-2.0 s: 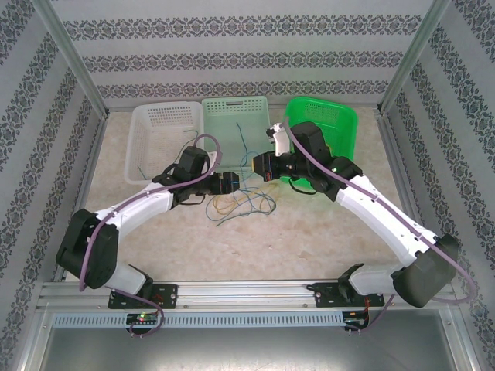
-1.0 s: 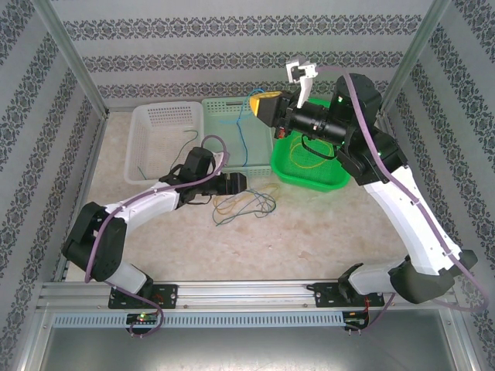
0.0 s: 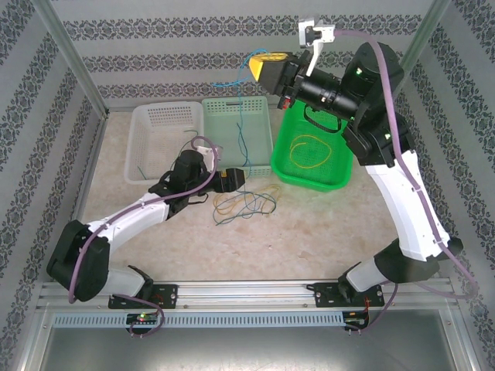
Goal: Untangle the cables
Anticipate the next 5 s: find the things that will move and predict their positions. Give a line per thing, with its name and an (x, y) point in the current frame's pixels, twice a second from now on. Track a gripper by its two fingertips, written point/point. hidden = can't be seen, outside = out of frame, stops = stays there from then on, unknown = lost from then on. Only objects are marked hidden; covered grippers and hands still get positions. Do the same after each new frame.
blue cable: (242, 107) (231, 114) (231, 113) (235, 123) (239, 132) (241, 140) (239, 142) (237, 142) stops
blue cable: (244, 208) (244, 208) (244, 208) (244, 208) (244, 208) (244, 208) (244, 208) (244, 205) (242, 195) (247, 163) (249, 130)
robot's left gripper: (228, 175)/(245, 175) (215, 165)/(236, 166) (222, 159)/(242, 163) (237, 138)/(238, 138) (233, 93)/(234, 93) (235, 100)/(236, 100) (229, 108)/(242, 109) (217, 124)/(241, 125) (211, 135)/(235, 135) (210, 149)/(232, 149) (219, 153)/(239, 155)
robot's right gripper: (252, 62)/(253, 61) (245, 74)/(245, 74) (241, 75)/(242, 75) (253, 89)/(256, 88) (259, 148)/(274, 151) (255, 177)/(270, 180) (249, 199)/(261, 200) (253, 212)/(258, 212) (247, 192)/(248, 192) (249, 144)/(250, 144) (254, 108)/(254, 108)

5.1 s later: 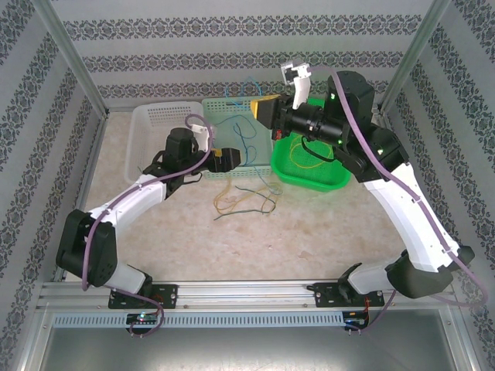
blue cable: (249, 125) (240, 121) (241, 113) (239, 113) (244, 132) (249, 151) (249, 157) stops
dark green cable: (250, 205) (250, 205) (250, 205) (250, 205) (250, 205) (250, 205) (250, 205) (250, 205) (245, 206) (241, 207) (236, 209)
robot's left gripper: (222, 153)/(241, 155) (232, 141)/(251, 146) (205, 140)/(230, 139) (193, 149)/(217, 145) (195, 153)/(220, 150) (195, 154)/(220, 152) (195, 157)/(219, 155) (207, 172)/(229, 168) stops
robot's right gripper: (252, 105)/(253, 105) (249, 103)/(249, 103) (250, 80)/(250, 80) (243, 75)/(243, 75) (240, 99)/(240, 99) (234, 116)/(245, 125) (253, 157)/(267, 158) (259, 184)/(273, 183) (257, 194)/(269, 193) (253, 212)/(256, 212) (253, 181)/(267, 180)

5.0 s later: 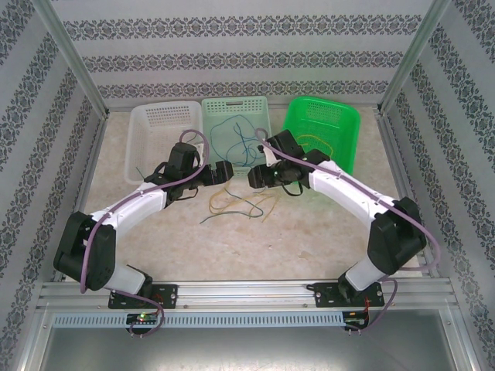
blue cable: (245, 158) (245, 158) (245, 158) (245, 157) (245, 141) (238, 142) stops
yellow cable: (239, 200) (239, 200) (239, 200) (239, 200) (239, 200) (239, 200) (239, 200) (239, 200) (239, 199) (239, 198) (237, 182)
yellow cable: (246, 203) (246, 203) (246, 203) (246, 203) (246, 203) (246, 203) (246, 203) (246, 203) (247, 203) (247, 202) (244, 190)
robot's left gripper: (209, 174)/(231, 170) (209, 174)/(231, 170) (209, 174)/(231, 170) (209, 174)/(231, 170) (209, 175)/(230, 171) (206, 175)/(228, 172) (219, 186)/(241, 192) (222, 189)/(243, 197) (214, 189)/(236, 194) (201, 190)/(225, 191) (201, 175)/(224, 177)
robot's right gripper: (253, 181)/(266, 179) (257, 183)/(271, 180) (257, 183)/(267, 180) (257, 175)/(258, 175) (248, 135)/(249, 135) (246, 160)/(262, 158) (266, 194)/(281, 190) (260, 206)/(277, 196) (251, 200)/(264, 185) (256, 199)/(257, 198) (253, 186)/(254, 185)

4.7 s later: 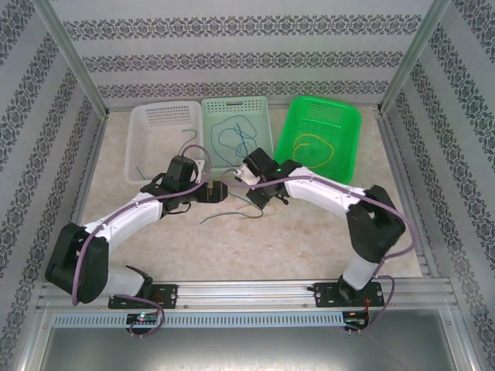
yellow cable: (239, 198) (236, 171) (228, 166) (223, 164) (222, 159) (223, 158) (224, 158) (224, 158) (226, 160) (247, 181) (265, 198)
yellow cable: (247, 202) (242, 182) (234, 181) (230, 183) (228, 180) (227, 179) (227, 180) (228, 180) (231, 183) (253, 207) (261, 216)
robot's left gripper: (201, 189)/(225, 190) (199, 167)/(221, 170) (207, 165)/(227, 167) (222, 163)/(228, 164) (226, 162)/(226, 162) (226, 163)/(227, 163) (227, 163)/(227, 163) (227, 163)/(227, 163) (227, 161)/(229, 161) (234, 185)/(242, 185) (222, 197)/(238, 196)
robot's right gripper: (256, 195)/(257, 194) (251, 179)/(252, 178) (238, 178)/(239, 178) (230, 183)/(231, 183) (231, 188)/(236, 185) (231, 190)/(236, 186) (235, 204)/(243, 200) (235, 203)/(239, 201) (237, 203)/(237, 203) (265, 232)/(265, 232) (283, 236)/(284, 236)

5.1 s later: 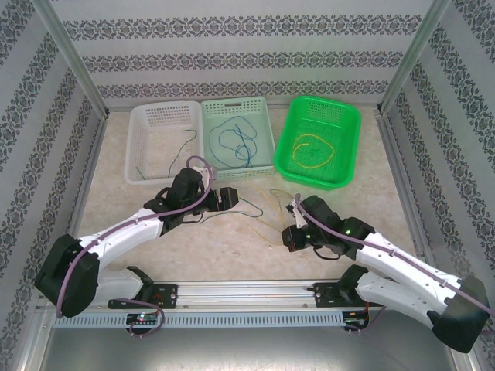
yellow cable: (268, 201) (266, 200) (265, 197) (267, 199) (268, 200) (268, 201) (268, 198) (268, 192) (268, 174) (268, 158) (276, 149)
yellow cable: (262, 217) (261, 216) (256, 216) (254, 213) (253, 213) (255, 213) stops
robot's left gripper: (222, 197)/(238, 196) (228, 194)/(243, 193) (236, 191)/(250, 189) (249, 185)/(250, 185) (244, 184)/(248, 184) (238, 190)/(249, 189) (239, 203)/(251, 200) (240, 198)/(252, 195) (237, 180)/(250, 180) (244, 184)/(256, 183) (251, 183)/(252, 183)
robot's right gripper: (283, 238)/(284, 237) (275, 235)/(276, 235) (268, 239)/(269, 239) (265, 238)/(275, 235) (278, 222)/(299, 222) (265, 219)/(278, 220) (262, 211)/(263, 211) (263, 205)/(264, 205) (268, 190)/(269, 190) (266, 178)/(267, 178) (268, 172)/(269, 172)

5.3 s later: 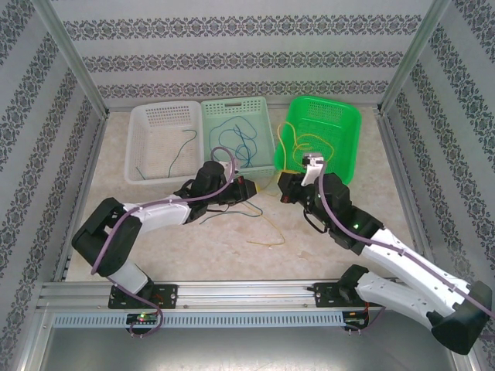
yellow cable: (288, 147) (284, 145) (271, 158) (260, 176) (261, 176) (261, 172) (269, 158) (281, 139) (320, 125) (316, 143) (312, 149)
robot's left gripper: (258, 189)/(259, 189) (252, 194)/(261, 189) (198, 155)/(220, 150) (229, 150)/(244, 151) (241, 162)/(248, 163) (246, 164)/(246, 164) (232, 152)/(232, 152) (205, 141)/(221, 131) (200, 146)/(219, 137) (194, 157)/(213, 149) (189, 165)/(209, 156)
robot's right gripper: (280, 173)/(280, 173) (274, 171)/(275, 171) (273, 188)/(274, 187) (262, 201)/(263, 201) (264, 201)/(264, 201) (263, 199)/(263, 198) (255, 199)/(256, 199) (273, 181)/(274, 180) (325, 143)/(326, 142) (318, 148)/(321, 148) (308, 150)/(332, 148)

